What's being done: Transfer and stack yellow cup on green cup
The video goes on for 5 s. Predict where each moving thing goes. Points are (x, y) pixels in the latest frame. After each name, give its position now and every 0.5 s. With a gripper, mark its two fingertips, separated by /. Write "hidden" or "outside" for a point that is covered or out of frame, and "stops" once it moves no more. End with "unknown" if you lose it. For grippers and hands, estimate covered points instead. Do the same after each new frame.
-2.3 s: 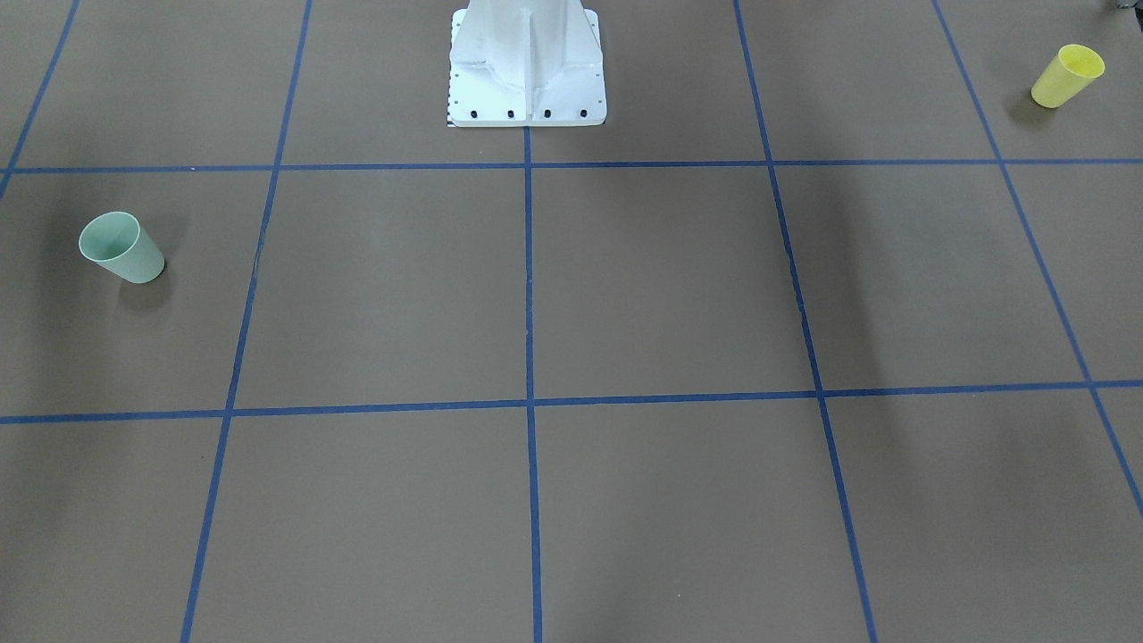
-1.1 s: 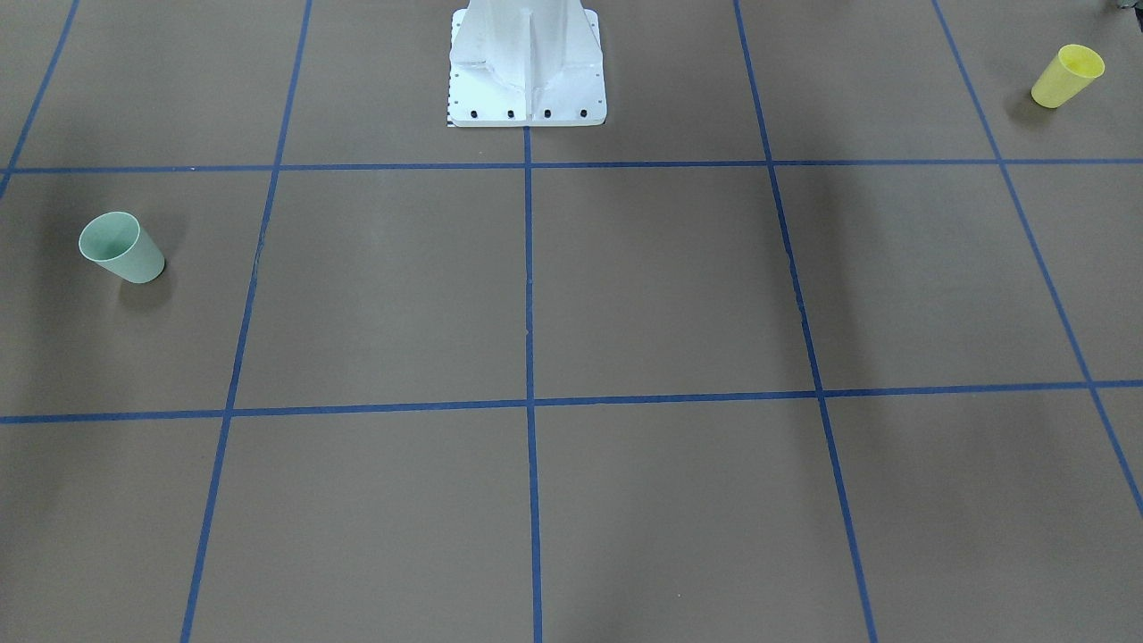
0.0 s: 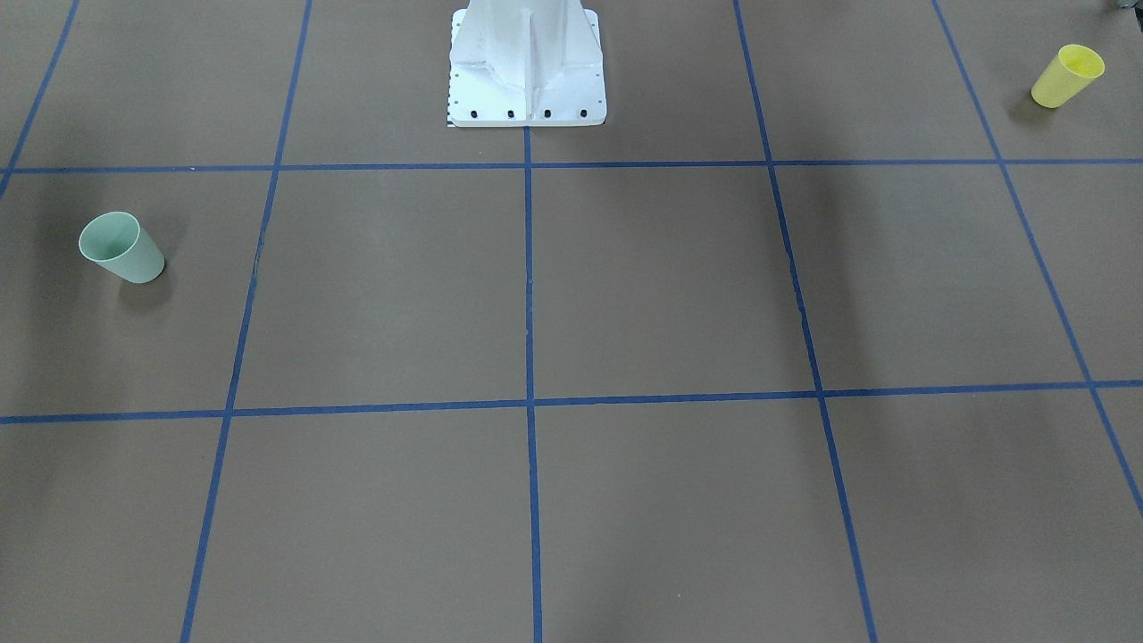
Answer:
robot's left gripper: outside outside outside outside/(1120, 233) (1092, 213)/(1073, 251) (1084, 187)/(1080, 231) (1090, 150)/(1098, 198) (1066, 99)/(1091, 144) (1039, 77)/(1072, 116) (1044, 73)/(1079, 108) (1052, 77)/(1087, 111)
robot's right gripper: outside outside outside outside outside outside (1, 323)/outside (31, 320)/outside (43, 320)/outside stops

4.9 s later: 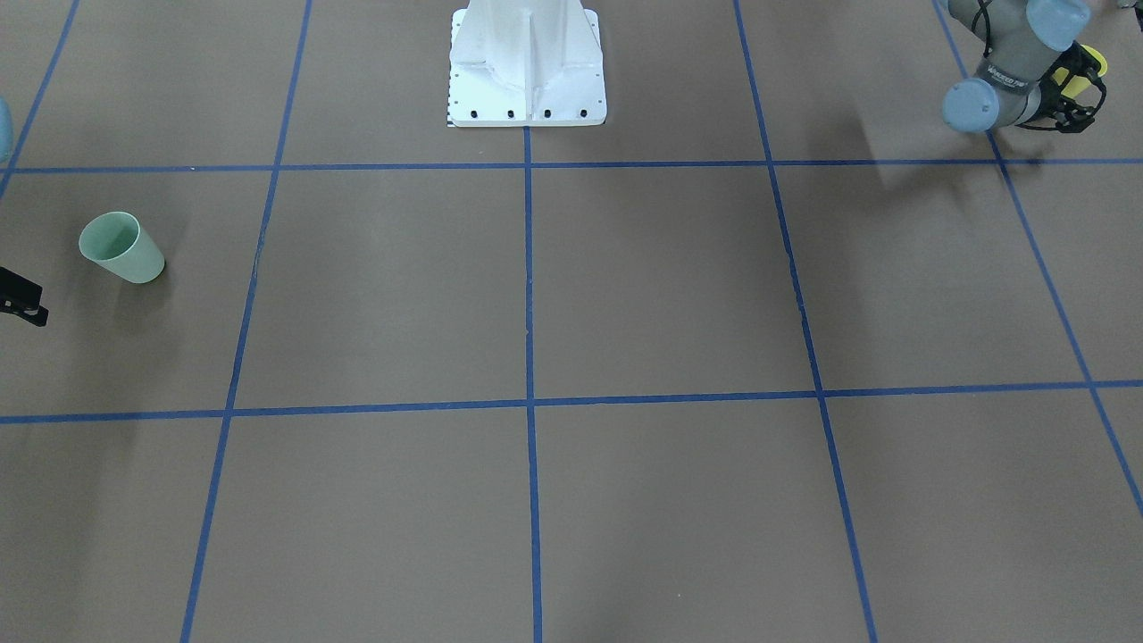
yellow cup: (1066, 77) (1069, 75) (1071, 74) (1074, 73) (1077, 71) (1079, 70) hidden hidden hidden hidden (980, 434)
robot's left gripper: (1051, 76)/(1086, 111) (1043, 68)/(1078, 102) (1040, 56)/(1074, 89) (1042, 58)/(1074, 92) (1053, 60)/(1083, 93) (1084, 53)/(1105, 81) outside outside outside outside/(1139, 416) (940, 466)/(894, 485)
robot's right gripper: (43, 320)/outside (45, 317)/outside (45, 317)/outside (46, 316)/outside (46, 313)/outside (46, 312)/outside (46, 311)/outside (46, 312)/outside (50, 314)/outside (84, 326)/(8, 335) (178, 352)/(102, 360)

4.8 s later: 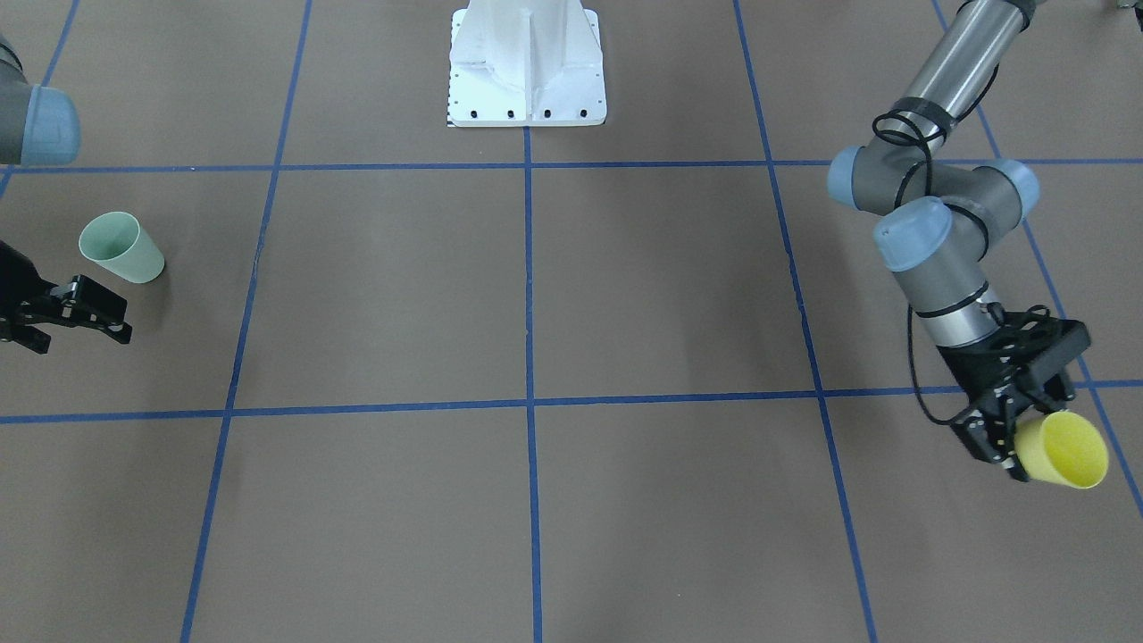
yellow cup: (1061, 450) (889, 416) (717, 382) (546, 348) (529, 329) (512, 309) (499, 294) stops
robot's left gripper: (1065, 442)/(1026, 475) (793, 459)/(742, 459) (627, 409)/(581, 381) (556, 378)/(513, 344) (537, 366)/(495, 331) (514, 339)/(477, 304) (512, 329)/(477, 298) stops
robot's right gripper: (126, 337)/(50, 347) (233, 373)/(157, 379) (300, 386)/(222, 393) (399, 358)/(324, 365) (460, 324)/(389, 336) (479, 309)/(410, 323) (482, 300)/(415, 314) (490, 284)/(426, 298) (476, 281)/(427, 292) (481, 277)/(439, 287) (482, 277)/(444, 286)

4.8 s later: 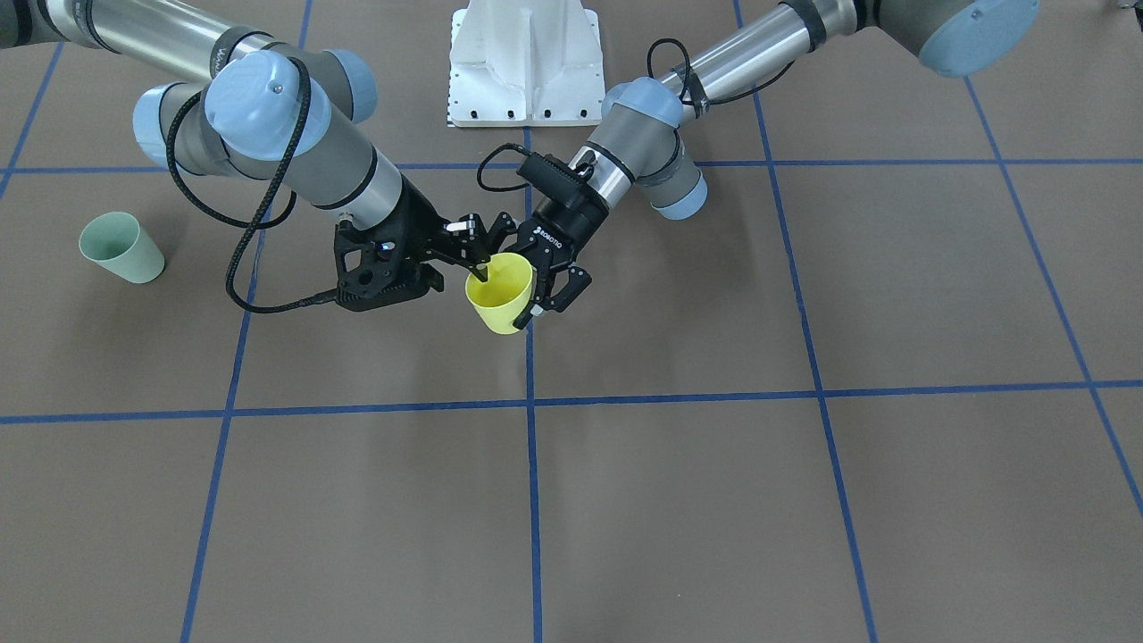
yellow cup: (500, 291) (500, 289) (498, 285) (496, 280) (493, 275) (385, 274) (267, 273) (163, 266) (121, 235) (79, 206) (90, 216)
robot's left gripper: (514, 326)/(478, 297) (512, 322)/(477, 293) (508, 321)/(472, 291) (505, 318)/(470, 288) (500, 311)/(456, 273) (511, 313)/(461, 273) (511, 313)/(461, 273) (517, 320)/(462, 280) (598, 404)/(533, 374) (656, 458)/(587, 437) (668, 465)/(599, 446)
robot's right gripper: (483, 276)/(443, 286) (477, 280)/(447, 288) (478, 282)/(448, 290) (468, 285)/(462, 286) (467, 284)/(464, 285) (424, 277)/(421, 278) (305, 279)/(303, 280) (116, 252)/(114, 251) (53, 211)/(51, 211) (45, 199)/(43, 199) (45, 204)/(43, 204)

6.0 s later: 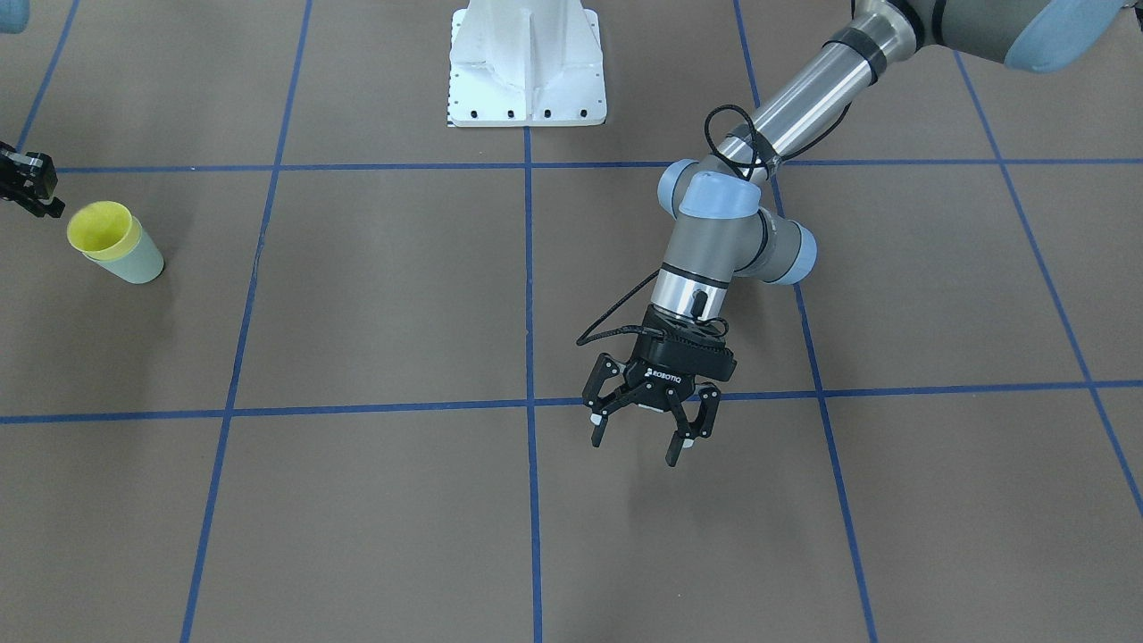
robot's left gripper: (667, 463)/(599, 445) (730, 483)/(663, 468) (948, 483)/(880, 479) outside/(1083, 403) outside outside outside outside outside outside outside
robot's right gripper: (59, 212)/(49, 212) (63, 221)/(1, 221) outside outside outside outside outside outside outside outside outside

